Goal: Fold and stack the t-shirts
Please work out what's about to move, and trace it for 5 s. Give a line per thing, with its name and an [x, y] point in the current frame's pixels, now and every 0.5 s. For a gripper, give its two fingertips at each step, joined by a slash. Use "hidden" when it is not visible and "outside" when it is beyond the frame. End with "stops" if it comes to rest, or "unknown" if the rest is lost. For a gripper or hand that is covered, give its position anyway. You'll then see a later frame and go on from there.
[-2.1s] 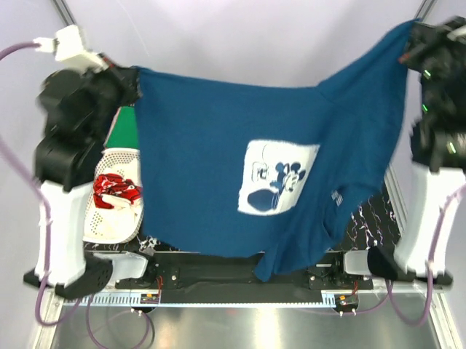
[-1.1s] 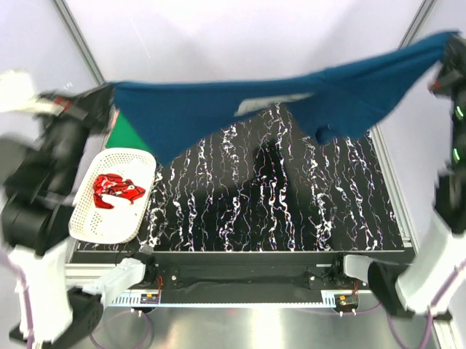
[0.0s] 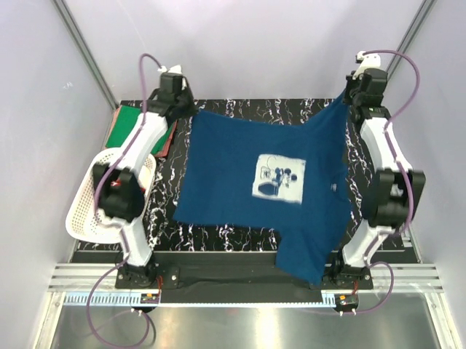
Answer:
blue t-shirt with Mickey Mouse print: [268, 180] [265, 166] [265, 166] [265, 169] [265, 173] [265, 177] stops
robot's left gripper: [196, 109]/[196, 109] [192, 104]/[192, 104] [194, 100]/[194, 100] [194, 104]/[194, 104] [189, 115]/[189, 115] [188, 131]/[188, 131] [187, 140]/[187, 140] [185, 149]/[185, 149] [174, 151]/[182, 151] [183, 139]/[193, 138] [180, 153]/[189, 151]
robot's right gripper: [349, 90]/[349, 90] [329, 82]/[329, 82] [331, 82]/[331, 82] [336, 90]/[336, 90] [341, 111]/[341, 111] [340, 132]/[340, 132] [341, 146]/[341, 146] [332, 168]/[332, 168] [327, 179]/[330, 182] [321, 170]/[326, 173] [308, 159]/[316, 162]

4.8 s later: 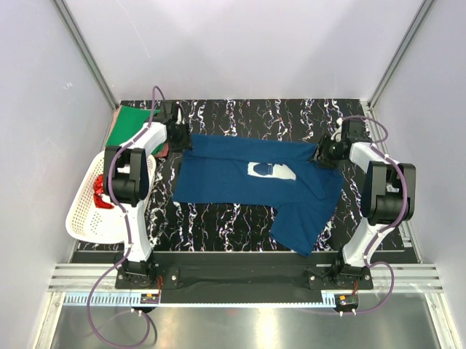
blue t-shirt with Mickey Mouse print: [265, 180] [265, 180] [265, 180] [265, 180] [265, 180] [265, 180] [265, 180] [273, 176] stops
robot's left gripper: [182, 151]/[191, 149] [179, 152]/[187, 150] [177, 147]/[186, 145] [177, 144]/[186, 142] [179, 142]/[188, 140] [183, 139]/[192, 136] [193, 144]/[202, 142] [191, 137]/[199, 134] [186, 130]/[196, 128] [190, 159]/[200, 157] [188, 164]/[198, 161]
robot's right gripper: [308, 162]/[317, 166] [307, 160]/[312, 162] [308, 164]/[311, 164] [298, 165]/[298, 165] [285, 178]/[285, 178] [285, 178]/[287, 178] [325, 164]/[326, 164] [336, 153]/[337, 153] [328, 142]/[332, 143] [327, 177]/[329, 179] [330, 184]/[335, 187]

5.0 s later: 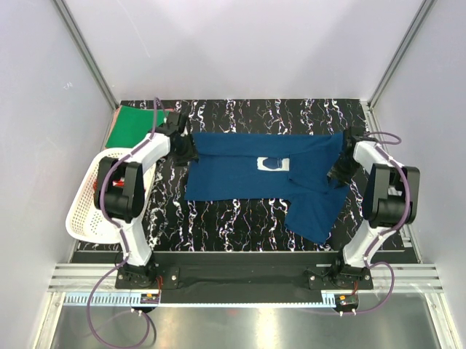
blue t-shirt with Mickey Mouse print: [275, 175] [275, 175] [275, 175] [275, 174] [276, 170] [276, 166] [276, 163] stops
robot's left gripper: [188, 164]/[198, 161] [200, 179]/[211, 178] [206, 182]/[216, 182] [215, 182]/[226, 182] [213, 167]/[223, 165] [209, 162]/[219, 160] [207, 158]/[218, 156] [196, 151]/[209, 149] [193, 174]/[206, 171] [185, 182]/[197, 177] [184, 194]/[194, 188]
robot's right gripper: [330, 184]/[335, 187] [323, 213]/[328, 220] [323, 226]/[328, 235] [319, 224]/[323, 233] [318, 186]/[319, 186] [312, 169]/[312, 169] [309, 155]/[312, 157] [328, 185]/[337, 195] [326, 219]/[332, 228] [329, 221]/[329, 221] [334, 205]/[334, 205]

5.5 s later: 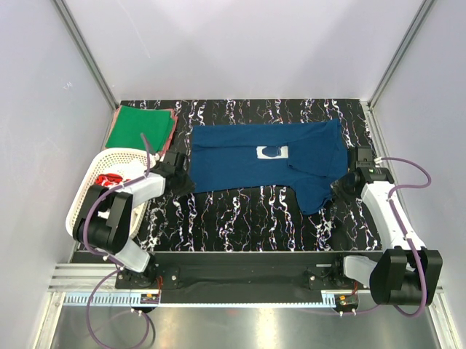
blue t-shirt with Mickey Mouse print: [274, 159] [272, 159] [270, 163] [268, 158] [267, 154] [267, 151] stops
robot's left gripper: [191, 190]/[193, 189] [192, 188]/[192, 188] [189, 190]/[189, 190] [189, 167]/[189, 167] [189, 156]/[189, 156] [188, 155]/[188, 155] [188, 150]/[188, 150] [188, 150]/[188, 150] [185, 150]/[189, 148] [181, 143]/[188, 140] [186, 168]/[193, 165]
robot's right gripper: [333, 196]/[333, 196] [338, 188]/[338, 188] [341, 198]/[341, 198] [338, 168]/[338, 168] [336, 140]/[336, 140] [334, 132]/[334, 132] [332, 127]/[332, 127] [331, 127]/[331, 127] [327, 124]/[327, 124] [320, 128]/[320, 128] [319, 129]/[319, 129]

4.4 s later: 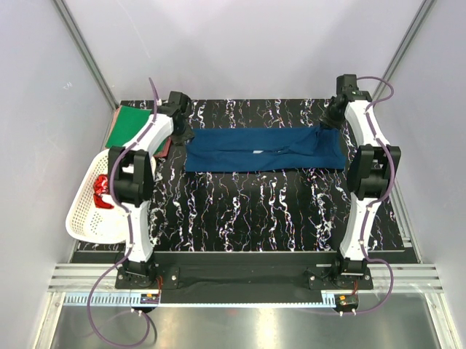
robot's left gripper: [182, 144]/[189, 141] [185, 164]/[191, 161] [187, 170]/[187, 170] [184, 175]/[186, 175] [181, 174]/[190, 172] [185, 175]/[186, 174] [186, 175]/[186, 175] [186, 174]/[186, 174] [184, 168]/[188, 167] [182, 173]/[190, 171] [185, 173]/[185, 173]
robot's right gripper: [322, 128]/[322, 128] [319, 129]/[319, 129] [319, 126]/[319, 126] [309, 127]/[313, 130] [312, 126]/[323, 135] [312, 145]/[317, 149] [311, 144]/[316, 149] [312, 148]/[312, 148] [305, 136]/[305, 136] [290, 131]/[290, 131] [284, 121]/[284, 121]

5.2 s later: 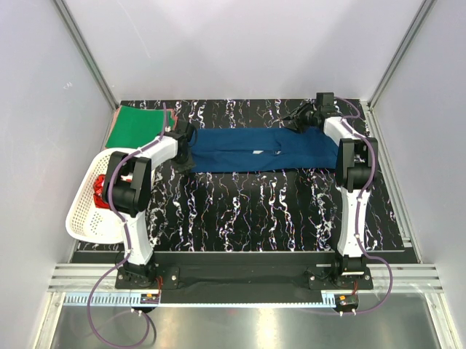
blue t-shirt with Mickey Mouse print: [266, 150] [266, 149] [268, 149] [271, 150] [273, 151] [273, 151] [268, 155] [267, 158] stops
robot's left gripper: [185, 174]/[185, 174] [180, 172]/[186, 170] [184, 175]/[190, 173] [183, 177]/[183, 177] [187, 174]/[197, 172] [196, 170]/[196, 170] [193, 184]/[193, 184] [212, 216]/[218, 213] [197, 173]/[209, 169] [185, 181]/[197, 179] [187, 172]/[200, 171]
robot's right gripper: [281, 120]/[285, 126] [305, 141]/[308, 143] [325, 163]/[326, 165] [333, 163]/[335, 164] [333, 159]/[335, 161] [334, 157]/[337, 159] [340, 159]/[340, 160] [331, 137]/[333, 139] [319, 125]/[324, 129] [304, 145]/[305, 147] [308, 145]/[311, 148]

